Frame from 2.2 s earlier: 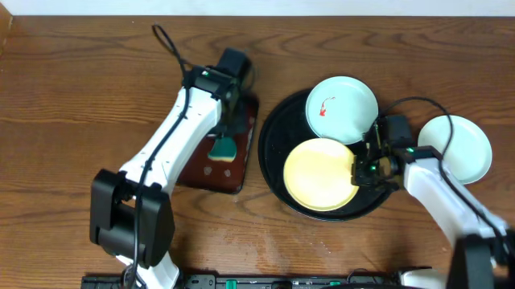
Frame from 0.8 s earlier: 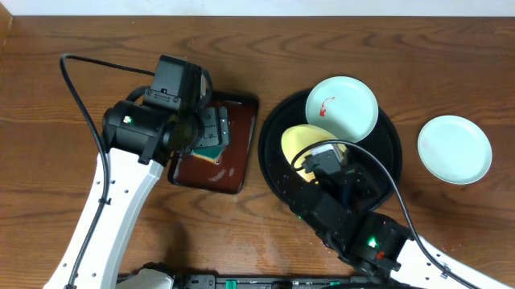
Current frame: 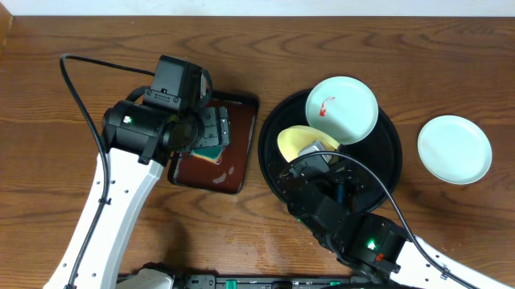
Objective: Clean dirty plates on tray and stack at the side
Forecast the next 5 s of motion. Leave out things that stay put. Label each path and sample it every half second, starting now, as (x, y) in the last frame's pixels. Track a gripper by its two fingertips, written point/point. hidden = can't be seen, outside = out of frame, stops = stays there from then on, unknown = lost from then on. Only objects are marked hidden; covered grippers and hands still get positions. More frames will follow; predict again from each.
yellow plate: (311, 151) (312, 152) (311, 153) (349, 148) (397, 142) (445, 136) (451, 143) (455, 149) stops
pale green plate: (342, 110) (342, 110) (342, 110) (342, 110) (342, 110) (342, 110) (342, 110) (342, 110) (341, 111) (338, 121) (336, 146)
robot's right gripper: (342, 147)/(342, 147) (343, 147)/(343, 147) (333, 148)/(333, 148) (334, 148)/(334, 148) (368, 143)/(368, 143) (476, 164)/(476, 164) (467, 147)/(474, 158) (379, 113)/(399, 113) (372, 120)/(382, 120) (371, 123)/(371, 123) (379, 152)/(379, 152)

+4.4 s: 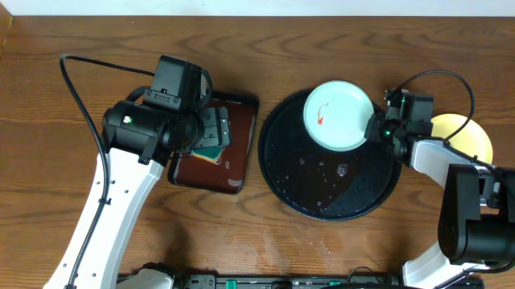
pale green plate: (339, 116) (336, 141) (334, 160) (332, 160) (331, 159) (330, 159) (330, 159) (330, 159) (330, 160) (328, 162) (325, 164)
green and yellow sponge: (212, 143) (212, 143) (212, 143) (211, 144) (210, 145) (211, 147) (213, 150) (212, 155) (230, 147) (288, 148) (325, 168)
robot's left gripper: (189, 129)/(227, 126) (189, 129)/(227, 126) (189, 129)/(227, 126) (185, 132)/(222, 129) (200, 151)/(221, 152) (206, 160)/(223, 159) (205, 137)/(226, 136) (214, 144)/(215, 144) (228, 134)/(230, 134) (297, 132)/(298, 132) (330, 163)/(332, 163)
robot's right gripper: (372, 121)/(372, 121) (382, 138)/(382, 138) (366, 162)/(368, 163) (363, 148)/(374, 148) (356, 158)/(367, 157) (356, 158)/(367, 157) (356, 158)/(367, 157) (382, 154)/(393, 156) (365, 157)/(374, 158) (359, 162)/(359, 162) (358, 162)/(358, 162)

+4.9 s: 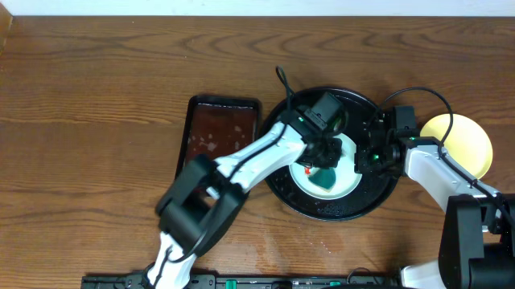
pale green plate: (326, 164) (324, 163) (321, 162) (320, 161) (320, 161) (320, 161) (320, 161) (318, 164) (318, 165) (320, 166) (333, 153)
green and yellow sponge: (325, 169) (326, 167) (328, 165) (328, 169) (315, 161) (311, 157) (329, 167) (310, 169) (263, 144) (231, 154) (225, 158)
robot's left gripper: (331, 160)/(332, 160) (301, 151)/(303, 152) (315, 147)/(317, 148) (339, 165)/(341, 165) (293, 149)/(295, 150) (307, 149)/(308, 149) (340, 162)/(341, 163) (314, 167)/(315, 167) (270, 124)/(272, 125) (218, 145)/(229, 145) (209, 133)/(231, 132)
robot's right gripper: (358, 162)/(358, 162) (357, 163)/(357, 163) (354, 164)/(354, 164) (354, 164)/(354, 164) (354, 164)/(354, 164) (354, 164)/(354, 164) (354, 165)/(354, 165) (352, 165)/(352, 165) (352, 165)/(353, 165) (353, 165)/(353, 165) (375, 143)/(375, 143)

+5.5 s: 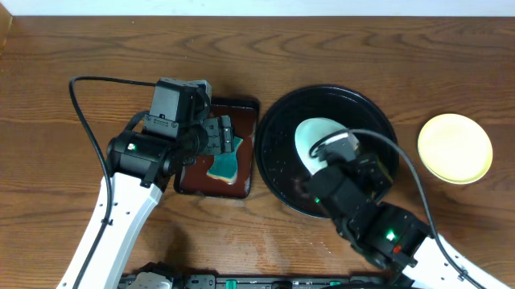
pale green plate: (328, 150) (327, 151) (329, 149) (330, 148) (330, 145) (356, 135) (387, 137) (418, 142) (449, 147) (455, 148) (455, 148)
robot's right gripper: (360, 145)/(360, 145) (353, 147)/(353, 147) (353, 144)/(353, 144) (353, 144)/(353, 144) (353, 144)/(353, 144) (395, 131)/(395, 131) (479, 157)/(479, 157) (484, 153)/(494, 171) (378, 125)/(413, 121) (354, 150)/(390, 137) (367, 173)/(408, 166)

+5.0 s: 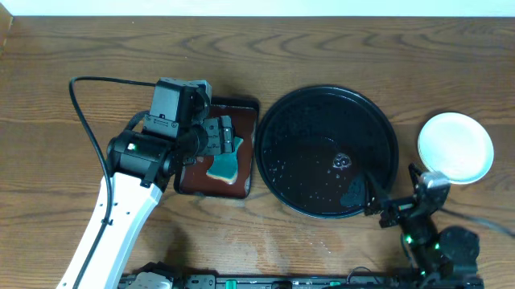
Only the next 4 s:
robot's left gripper: (199, 129)/(234, 128) (199, 129)/(234, 128) (199, 129)/(234, 128) (175, 107)/(214, 105) (137, 149)/(173, 142) (137, 166)/(170, 159) stops

